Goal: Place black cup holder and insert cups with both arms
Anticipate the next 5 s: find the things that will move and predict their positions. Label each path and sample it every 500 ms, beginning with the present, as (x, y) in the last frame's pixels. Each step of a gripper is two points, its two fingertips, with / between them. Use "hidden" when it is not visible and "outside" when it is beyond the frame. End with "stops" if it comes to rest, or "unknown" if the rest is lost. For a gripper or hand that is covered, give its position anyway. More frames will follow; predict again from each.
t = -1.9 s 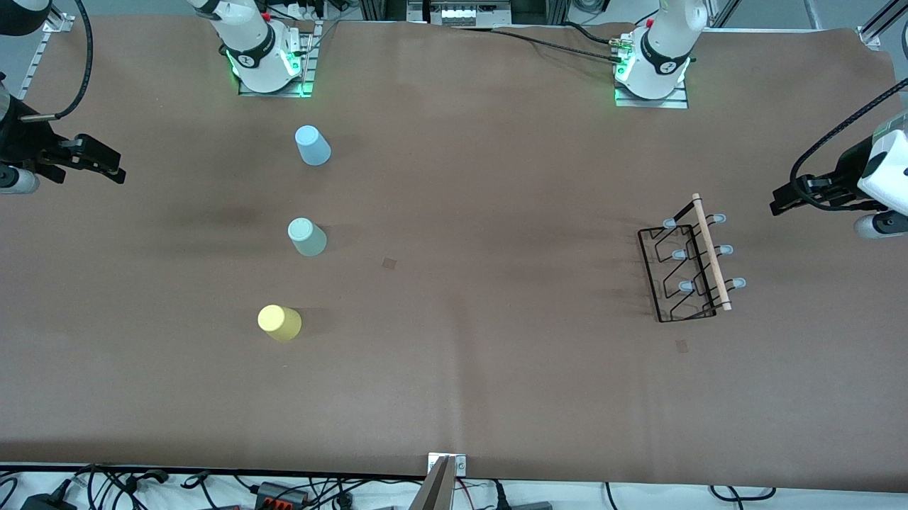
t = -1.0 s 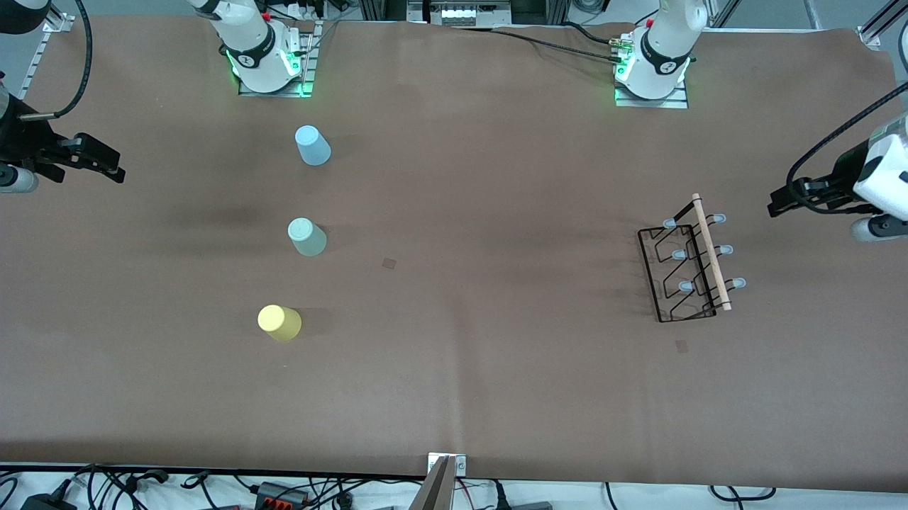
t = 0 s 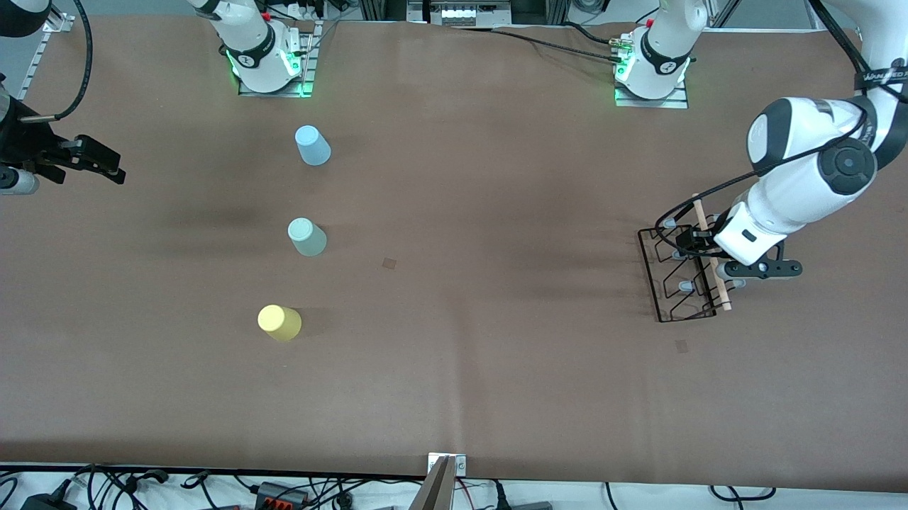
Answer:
black wire cup holder with wooden handle: (688, 266) (688, 266) (687, 266) (675, 262) (603, 251) (515, 241) (472, 240) (462, 242) stops
robot's left gripper: (682, 252)/(723, 252) (689, 254)/(720, 254) (696, 250)/(710, 249) (692, 249)/(699, 249) (619, 230)/(627, 231) (511, 215)/(519, 216) (452, 215)/(459, 215) (448, 225)/(456, 225) (473, 234)/(512, 233) (558, 250)/(605, 247) (627, 256)/(676, 257)
robot's right gripper: (65, 178)/(120, 179) (65, 178)/(120, 179) (66, 179)/(121, 179) (67, 179)/(123, 180) (96, 193)/(148, 192) (156, 215)/(203, 213) (223, 233)/(266, 231) (266, 240)/(305, 241) (274, 228)/(311, 231) (283, 228)/(320, 231) (289, 232)/(315, 235)

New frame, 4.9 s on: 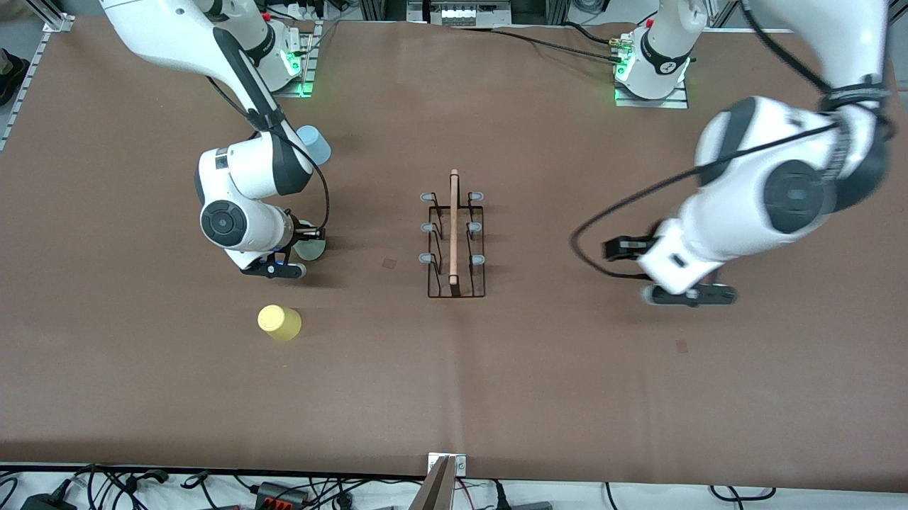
pale green cup: (306, 241) hidden hidden hidden hidden hidden hidden (436, 203) stops
yellow cup: (279, 322) (279, 322) (279, 322) (279, 322) (279, 322) (279, 322) (279, 322) (279, 322) (279, 322) (279, 322) (311, 311)
robot's left gripper: (611, 256)/(659, 256) (722, 248)/(774, 248) (753, 210)/(808, 208) (751, 207)/(805, 204) (760, 208)/(813, 204) stops
robot's right gripper: (289, 232)/(315, 234) (320, 219)/(349, 218) (390, 179)/(421, 180) (400, 177)/(429, 177) (407, 180)/(436, 180) (413, 186)/(440, 187) (409, 196)/(450, 203) (280, 278)/(318, 295) (240, 320)/(277, 331) (252, 323)/(291, 327) (261, 322)/(288, 324)

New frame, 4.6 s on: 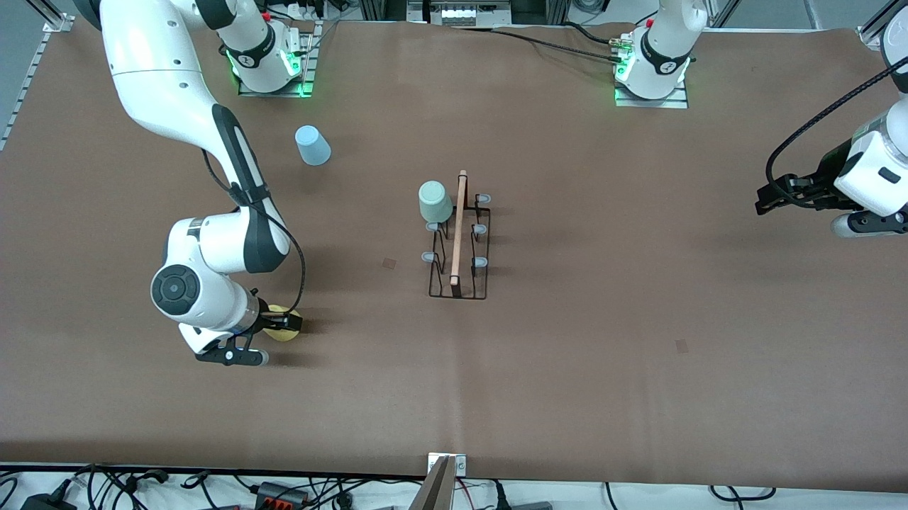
yellow cup: (279, 322) (316, 310) (352, 298) (387, 286) (415, 277) (425, 272) (422, 266) (424, 264) (427, 264) stops
robot's right gripper: (253, 323)/(292, 326) (262, 320)/(288, 322) (287, 318)/(316, 316) (369, 284)/(399, 284) (404, 270)/(434, 271) (404, 272)/(435, 272) (402, 263)/(432, 263) (404, 262)/(434, 263) (408, 260)/(437, 261) (412, 268)/(441, 268) (393, 273)/(436, 275)

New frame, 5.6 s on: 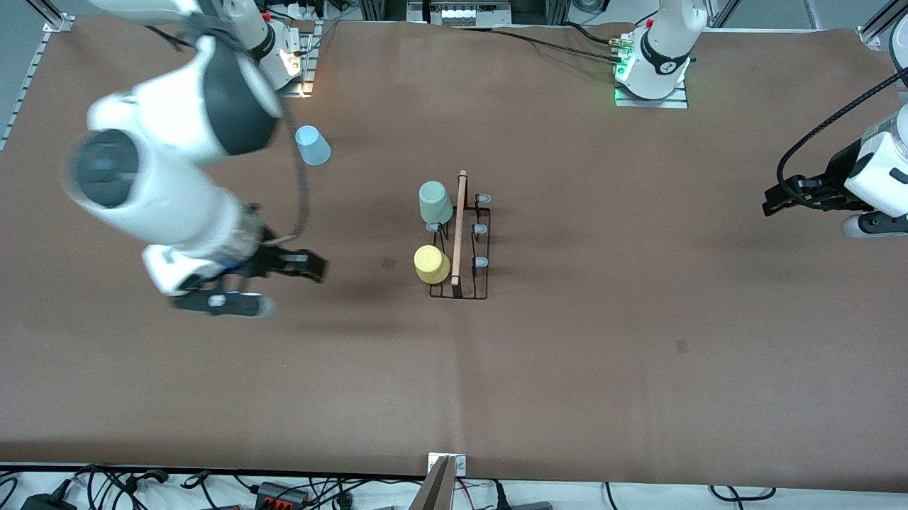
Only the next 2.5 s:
robot's right gripper: (269, 273)/(319, 278) (154, 279)/(205, 285) (58, 254)/(113, 256) (53, 227)/(109, 229) (67, 202)/(121, 204) (66, 193)/(120, 194)

